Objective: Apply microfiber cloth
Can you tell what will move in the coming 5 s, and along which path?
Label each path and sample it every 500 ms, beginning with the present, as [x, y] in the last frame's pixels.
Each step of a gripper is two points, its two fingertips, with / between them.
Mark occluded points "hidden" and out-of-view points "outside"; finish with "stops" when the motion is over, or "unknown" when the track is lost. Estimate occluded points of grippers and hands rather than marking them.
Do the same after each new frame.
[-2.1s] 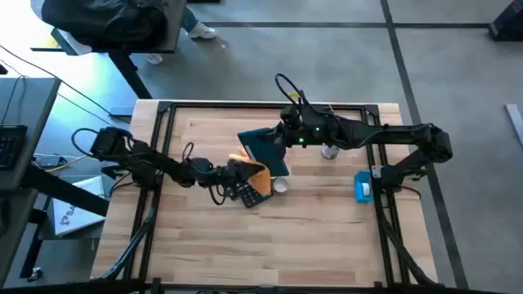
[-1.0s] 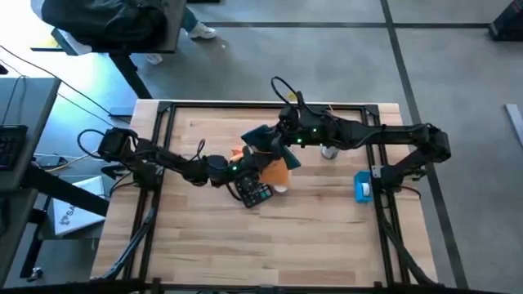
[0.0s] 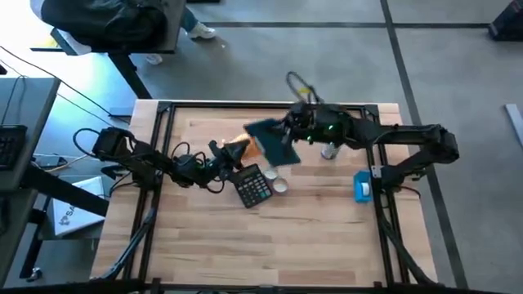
dark tablet with teal case: [272, 142] [266, 139] [261, 135] [261, 137] [266, 132] [267, 136] [263, 138] [263, 135] [263, 134] [269, 134] [273, 138]
orange microfiber cloth: [250, 146] [262, 156] [272, 164] [270, 165] [261, 158] [264, 161] [267, 157] [272, 159] [277, 163] [260, 159] [236, 159]
left gripper: [249, 140]/[250, 142] [259, 142]/[260, 144] [266, 145]/[267, 148] [264, 148]/[265, 150] [254, 141]/[255, 144] [262, 147]/[263, 149] [269, 143]/[270, 146] [275, 149]/[276, 152] [279, 151]/[280, 153] [256, 146]/[256, 148] [228, 141]/[228, 144]
right gripper: [267, 128]/[268, 131] [262, 126]/[263, 129] [257, 123]/[257, 127] [257, 125]/[257, 128] [266, 121]/[266, 124] [264, 123]/[264, 126] [259, 125]/[259, 128] [260, 123]/[260, 126] [261, 122]/[261, 126] [266, 127]/[266, 130] [264, 140]/[265, 143]

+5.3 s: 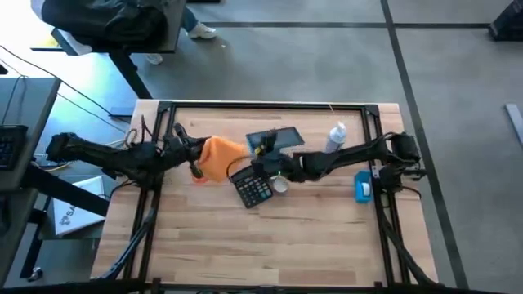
dark tablet with teal case: [275, 140] [266, 152] [255, 173] [246, 178] [238, 184] [237, 182] [239, 178] [233, 168] [221, 151] [219, 147] [220, 147]
orange microfiber cloth: [221, 158] [214, 171] [209, 193] [208, 203] [207, 211] stops
left gripper: [211, 138]/[211, 141] [209, 156]/[208, 159] [212, 176]/[210, 179] [207, 187]/[205, 191] [207, 193]/[203, 199] [219, 192]/[214, 200] [224, 196]/[221, 201] [220, 186]/[218, 189] [212, 168]/[211, 171] [210, 164]/[209, 167] [209, 163]/[209, 167]
right gripper: [263, 147]/[264, 150] [254, 163]/[253, 167] [248, 194]/[246, 198] [236, 199]/[234, 203] [227, 205]/[225, 208] [225, 203]/[223, 206] [226, 198]/[223, 204] [224, 199]/[223, 207] [218, 203]/[222, 213] [214, 200]/[218, 214] [210, 195]/[213, 214]

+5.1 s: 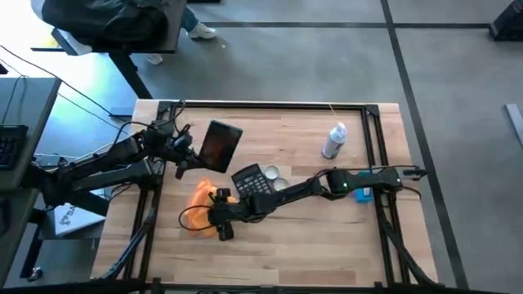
dark tablet with teal case: [220, 147] [221, 148] [222, 154] [225, 151] [227, 149] [230, 147] [228, 145] [226, 143] [217, 143] [207, 144] [208, 143]
orange microfiber cloth: [208, 210] [208, 210] [215, 203] [215, 189] [214, 174] [214, 160] [212, 162] [210, 164] [208, 160] [209, 152] [209, 162]
right gripper: [209, 194]/[212, 214] [211, 201]/[212, 207] [214, 194]/[214, 198] [211, 175]/[211, 179] [209, 156]/[208, 160] [206, 137]/[204, 140] [207, 145]/[205, 149] [207, 154]/[206, 157] [210, 150]/[209, 153] [216, 137]/[214, 140] [217, 148]/[215, 152]

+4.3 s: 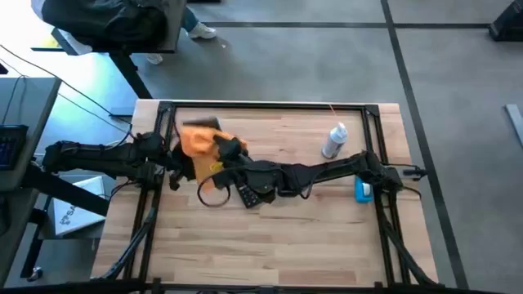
dark tablet with teal case: [206, 145] [208, 143] [208, 144] [208, 144] [207, 142] [209, 144] [214, 159] [219, 178] [207, 176] [203, 169] [202, 171]
orange microfiber cloth: [208, 151] [209, 153] [209, 175] [219, 179] [216, 179] [216, 173] [223, 162] [231, 150] [267, 156] [281, 174] [280, 193]
left gripper: [207, 164]/[206, 167] [207, 163]/[206, 166] [208, 163]/[207, 166] [208, 163]/[207, 166] [208, 161]/[207, 164] [210, 162]/[209, 166] [217, 178]/[216, 182] [225, 198]/[224, 202] [213, 193]/[212, 196] [206, 186]/[205, 189] [205, 188]/[204, 191]
right gripper: [214, 137]/[212, 140] [219, 137]/[217, 140] [214, 165]/[212, 168] [226, 171]/[225, 175] [220, 171]/[218, 174] [221, 160]/[219, 163] [230, 143]/[229, 146] [243, 125]/[241, 128] [278, 142]/[276, 145] [285, 174]/[283, 177] [287, 194]/[286, 197]

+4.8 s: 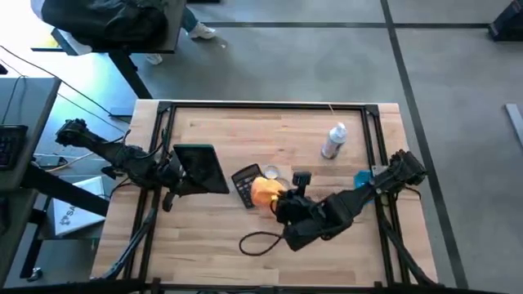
dark tablet with teal case: [201, 169] [202, 173] [204, 177] [207, 176] [218, 163] [216, 177] [210, 183] [208, 183] stops
orange microfiber cloth: [270, 193] [295, 194] [321, 195] [340, 195] stops
left gripper: [203, 187]/[203, 190] [208, 190]/[207, 193] [212, 193]/[211, 196] [217, 193]/[217, 196] [215, 178]/[214, 181] [206, 192]/[205, 195] [200, 200]/[199, 204] [198, 196]/[194, 203] [195, 189]/[190, 200] [221, 171]/[219, 174] [214, 193]/[212, 194]
right gripper: [279, 193]/[277, 196] [298, 196]/[300, 199] [318, 199]/[322, 202] [331, 202]/[350, 208] [329, 193]/[345, 201] [315, 191]/[322, 202] [281, 200]/[282, 212] [269, 205]/[268, 219] [261, 210]/[260, 225] stops

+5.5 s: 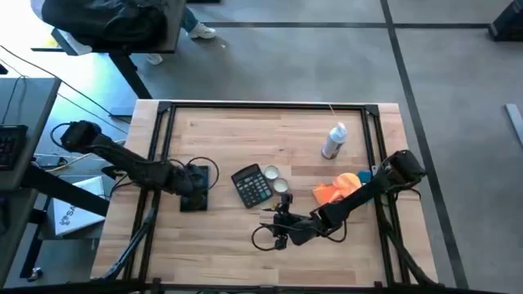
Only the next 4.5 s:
dark tablet with teal case: [195, 189] [186, 186] [179, 185] stops
left gripper: [198, 199]/[195, 201] [216, 194]/[214, 196] [230, 191]/[230, 193] [232, 185]/[232, 188] [235, 170]/[235, 172] [230, 161]/[230, 164] [219, 161]/[219, 163] [209, 164]/[209, 166] [205, 161]/[205, 162] [205, 160]/[205, 162]
right gripper: [262, 209]/[260, 224] [267, 194]/[266, 211] [278, 176]/[278, 194] [311, 166]/[310, 181] [330, 172]/[331, 181] [332, 170]/[332, 173] stops

